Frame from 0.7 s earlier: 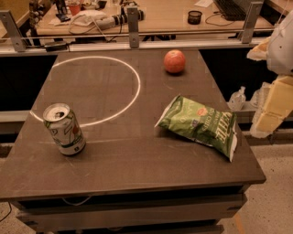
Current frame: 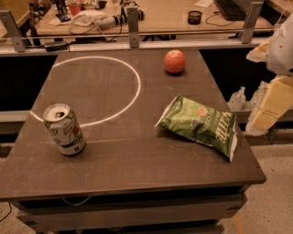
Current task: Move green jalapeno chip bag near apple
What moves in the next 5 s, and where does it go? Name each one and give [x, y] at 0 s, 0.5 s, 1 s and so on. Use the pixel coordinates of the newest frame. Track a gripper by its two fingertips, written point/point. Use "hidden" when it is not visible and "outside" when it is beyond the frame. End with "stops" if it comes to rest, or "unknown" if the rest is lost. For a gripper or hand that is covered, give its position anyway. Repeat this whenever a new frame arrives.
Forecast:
green jalapeno chip bag: [201, 124] [201, 124] [201, 124] [201, 124] [201, 124] [201, 123] [201, 122] [207, 118] [228, 100] [240, 80] [230, 69]
robot gripper: [253, 133]/[248, 57] [239, 134]/[240, 66] [228, 138]/[230, 75] [219, 145]/[221, 83] [211, 149]/[213, 88] [205, 148]/[208, 95] [200, 139]/[205, 105] [206, 130]/[214, 104] [224, 111]/[239, 91] [236, 91]/[255, 75] [226, 80]/[246, 64]

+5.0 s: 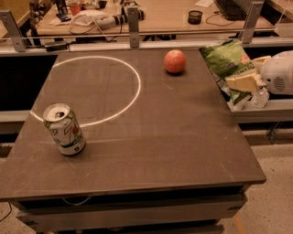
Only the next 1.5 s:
green jalapeno chip bag: [230, 69] [222, 62] [214, 56] [209, 52]
robot gripper: [226, 80]/[246, 64] [218, 72]/[235, 57] [210, 65]/[226, 50] [205, 60]/[221, 45]

